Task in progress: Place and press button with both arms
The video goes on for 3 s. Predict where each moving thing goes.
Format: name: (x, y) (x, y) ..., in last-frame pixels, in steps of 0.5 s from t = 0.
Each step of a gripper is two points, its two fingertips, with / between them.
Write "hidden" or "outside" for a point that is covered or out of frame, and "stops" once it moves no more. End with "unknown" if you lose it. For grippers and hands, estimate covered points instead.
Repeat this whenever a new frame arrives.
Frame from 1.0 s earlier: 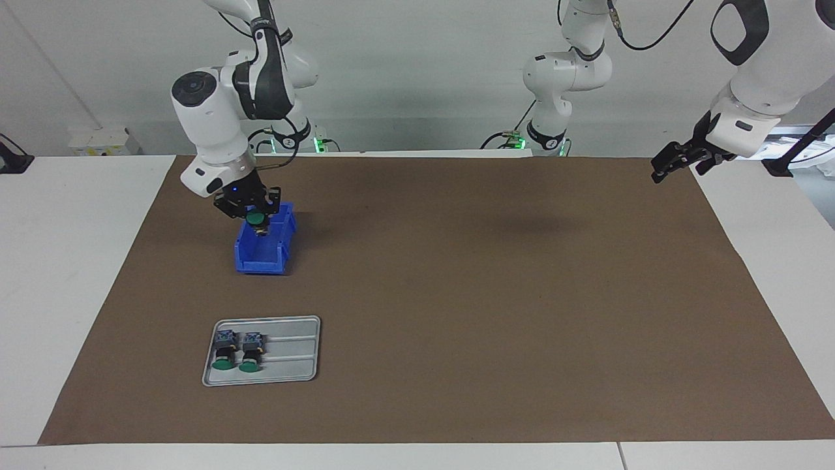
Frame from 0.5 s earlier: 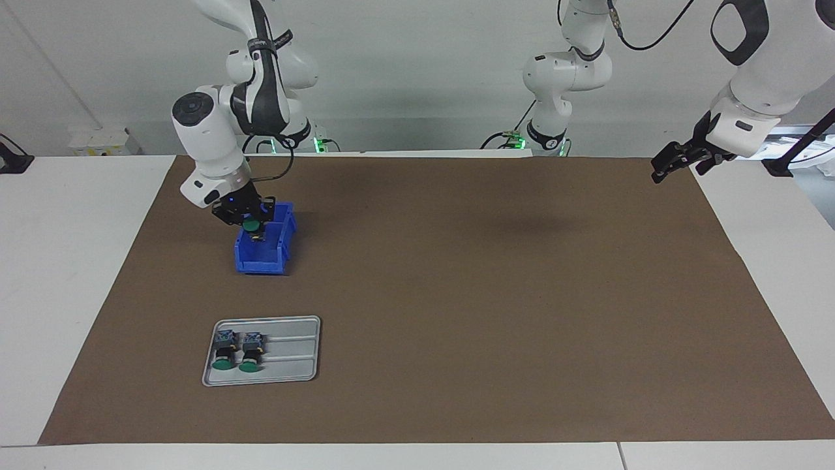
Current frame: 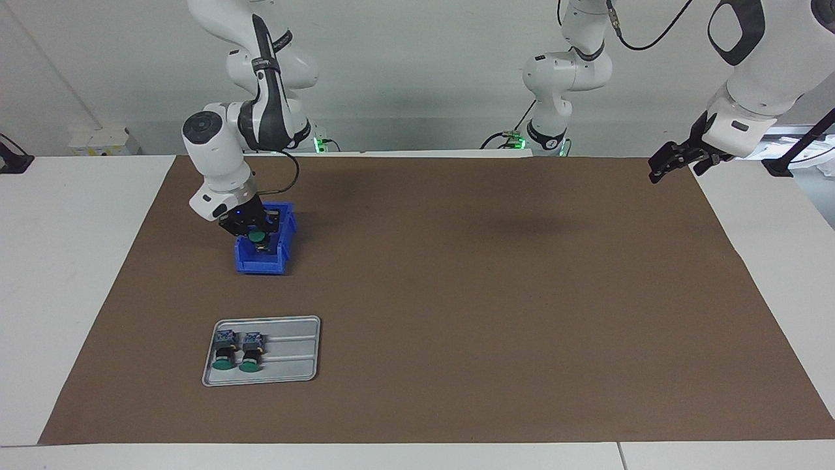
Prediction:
robot's right gripper: (256, 242)/(269, 241) (264, 245)/(277, 243) (260, 243)/(278, 241) (233, 213)/(263, 210) (174, 158)/(221, 156) (159, 172)/(208, 170) (165, 173)/(216, 171)

